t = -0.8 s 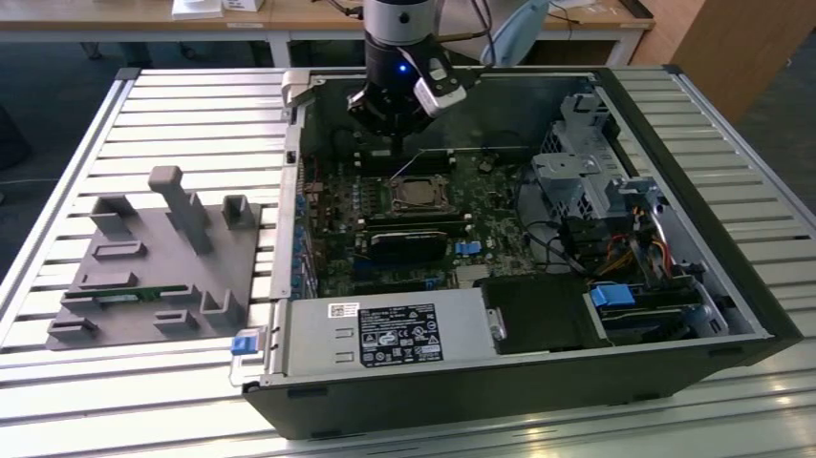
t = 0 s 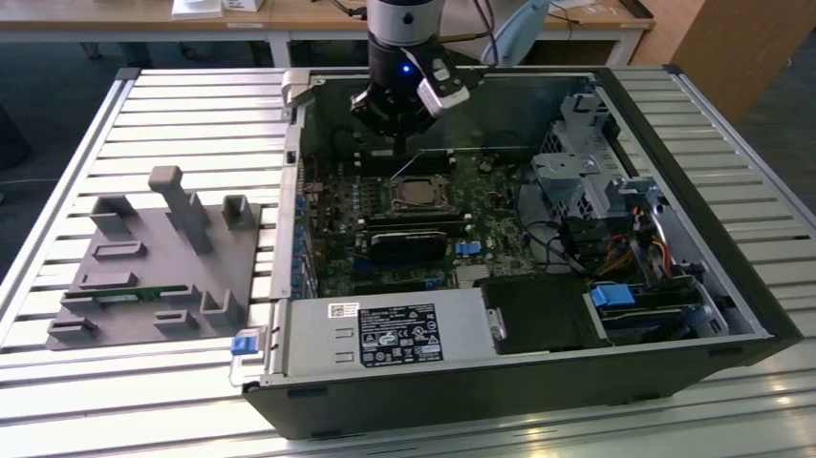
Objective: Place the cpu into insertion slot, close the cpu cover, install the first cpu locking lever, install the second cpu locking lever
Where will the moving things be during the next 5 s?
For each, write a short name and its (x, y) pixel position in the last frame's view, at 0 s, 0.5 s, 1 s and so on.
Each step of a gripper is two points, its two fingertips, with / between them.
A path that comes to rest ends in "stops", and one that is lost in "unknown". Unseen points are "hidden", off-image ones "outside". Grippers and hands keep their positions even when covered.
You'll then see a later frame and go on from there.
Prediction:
gripper: (399, 159)/(398, 159) (400, 160)/(399, 160) (400, 159)/(400, 159) (401, 160)/(400, 160) (405, 161)/(404, 161) (408, 162)/(407, 162) (410, 162)/(409, 162) (411, 162)/(411, 162) (413, 164)/(412, 164) (418, 164)/(417, 164) (420, 164)/(420, 165)

